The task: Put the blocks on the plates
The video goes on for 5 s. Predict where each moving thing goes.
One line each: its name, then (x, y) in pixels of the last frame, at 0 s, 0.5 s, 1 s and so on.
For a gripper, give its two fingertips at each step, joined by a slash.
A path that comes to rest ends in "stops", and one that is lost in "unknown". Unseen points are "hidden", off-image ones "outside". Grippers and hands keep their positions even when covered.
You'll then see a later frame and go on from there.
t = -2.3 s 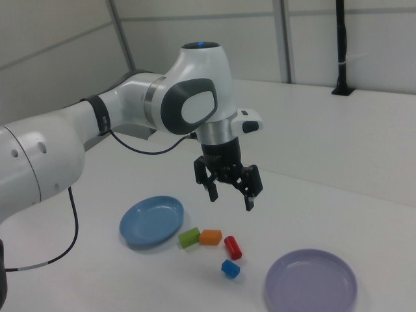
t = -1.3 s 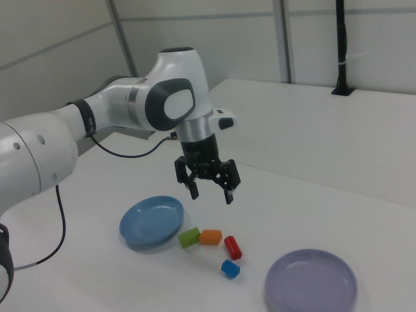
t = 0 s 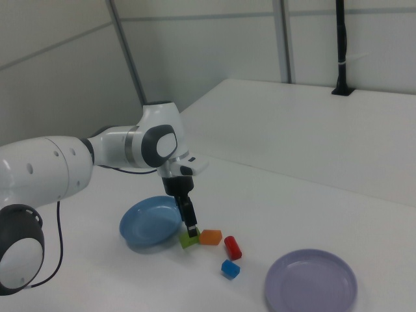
green block: (189, 237) (189, 238) (190, 238) (190, 231) (191, 223) (191, 215) (178, 220) (164, 225) (161, 227) stops
gripper: (194, 236)/(187, 221) (199, 241)/(192, 227) (194, 244)/(187, 230) (194, 244)/(189, 235) (194, 243)/(191, 238) (193, 217)/(190, 212) (164, 210)/(159, 206) (159, 223)/(155, 218) (166, 219)/(156, 209) (216, 225)/(206, 210) (214, 235)/(212, 217)

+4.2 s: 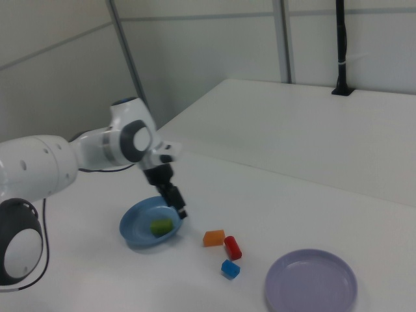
orange block: (214, 238) (214, 238) (214, 238) (213, 235) (211, 227) (209, 220) (195, 216) (175, 215) (159, 214) stops
gripper: (182, 217)/(171, 206) (223, 229)/(216, 213) (205, 240)/(206, 222) (210, 246)/(211, 228) (215, 252)/(216, 237) (217, 234)/(217, 227) (184, 213)/(183, 207) (159, 207)/(157, 202) (159, 211)/(154, 201) (204, 212)/(200, 196) (242, 240)/(236, 222)

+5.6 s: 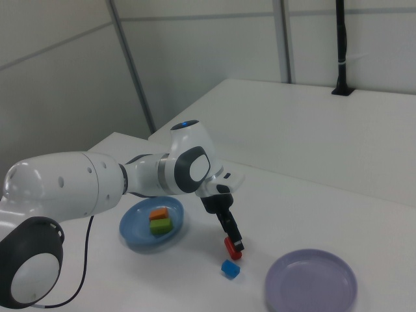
red cylinder block: (233, 248) (234, 246) (241, 248) (266, 259) (291, 270) (309, 280) (299, 283) (290, 286) (283, 288) stops
blue block: (231, 269) (231, 269) (231, 269) (231, 269) (231, 269) (231, 269) (231, 269) (231, 269) (231, 269) (232, 266) (234, 258)
gripper: (240, 250)/(231, 233) (238, 258)/(229, 242) (245, 251)/(238, 238) (300, 269)/(292, 251) (316, 292)/(307, 272) (312, 274)/(298, 245) (281, 258)/(256, 238) (243, 259)/(213, 246) (240, 268)/(212, 258) (241, 275)/(215, 267) (232, 274)/(220, 270)

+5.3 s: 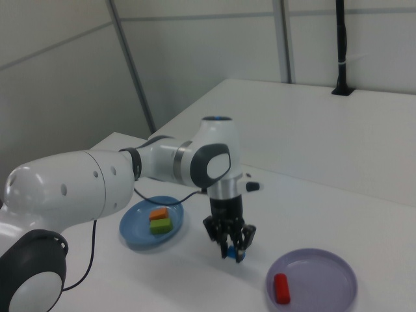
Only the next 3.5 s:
blue block: (235, 253) (273, 263) (311, 273) (320, 276) stops
gripper: (238, 264)/(225, 260) (284, 256)/(271, 249) (323, 281)/(310, 273) (327, 286)/(307, 273) (326, 265)/(295, 248) (282, 226)/(252, 215) (252, 211)/(223, 204) (247, 211)/(218, 203)

